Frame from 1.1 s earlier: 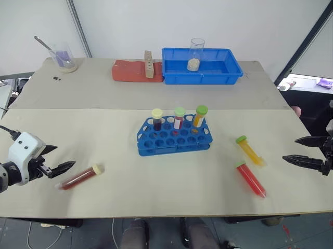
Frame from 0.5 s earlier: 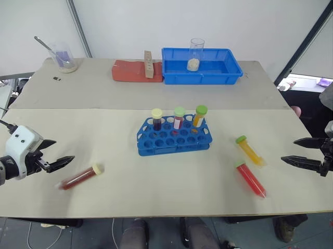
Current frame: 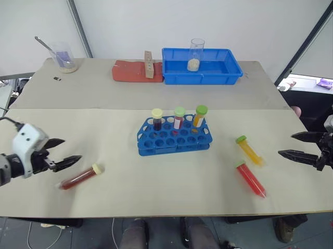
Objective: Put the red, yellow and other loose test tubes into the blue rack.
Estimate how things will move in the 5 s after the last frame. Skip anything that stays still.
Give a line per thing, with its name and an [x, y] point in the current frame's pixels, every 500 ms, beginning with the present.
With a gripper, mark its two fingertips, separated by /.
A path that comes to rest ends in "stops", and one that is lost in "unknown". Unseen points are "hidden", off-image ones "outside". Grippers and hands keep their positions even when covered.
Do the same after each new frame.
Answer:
yellow test tube with green cap: [251, 151] [251, 151] [252, 149] [252, 143] [225, 133] [203, 125] [203, 129] [202, 132] stops
left gripper: [82, 156]/[66, 141] [160, 165]/[155, 136] [178, 176]/[177, 143] [183, 179]/[185, 146] [175, 170]/[173, 139] [168, 162]/[165, 133] [171, 158]/[166, 130] [173, 155]/[167, 127] [173, 173]/[171, 143] [172, 195]/[176, 161] [175, 191]/[178, 158]
right gripper: [278, 151]/[291, 136] [245, 146]/[258, 132] [244, 147]/[255, 137] [242, 143]/[251, 135] [216, 129]/[226, 124] [196, 120]/[207, 116] [195, 125]/[210, 118] [195, 131]/[213, 120] [218, 153]/[234, 142] [240, 173]/[255, 164] [236, 167]/[245, 161]

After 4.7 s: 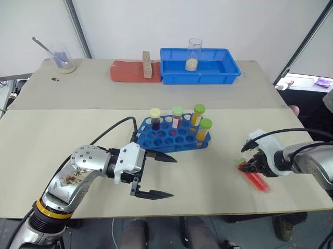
red test tube with light green cap: [253, 175] [250, 173] [198, 139] [177, 126] [178, 128] [178, 133] [179, 136] [181, 136] [184, 136] stops
brown test tube with cream cap: hidden hidden [79, 177] [79, 177] [79, 177] [78, 178] [76, 179] [78, 178] [97, 158] [129, 130] [160, 124]
left gripper: [174, 195]/[177, 161] [176, 188]/[178, 156] [159, 169]/[155, 141] [154, 160]/[147, 134] [156, 158]/[148, 133] [145, 157]/[137, 132] [103, 172]/[99, 148] [86, 185]/[83, 163] [107, 164]/[103, 148] [139, 130]/[133, 121] [169, 122]/[161, 114]
right gripper: [238, 168]/[248, 162] [235, 167]/[244, 160] [189, 131]/[200, 126] [170, 117]/[182, 114] [171, 120]/[183, 118] [173, 136]/[188, 127] [174, 165]/[182, 144] [173, 184]/[174, 156] [181, 184]/[181, 157] [193, 178]/[195, 151] [203, 171]/[208, 146]

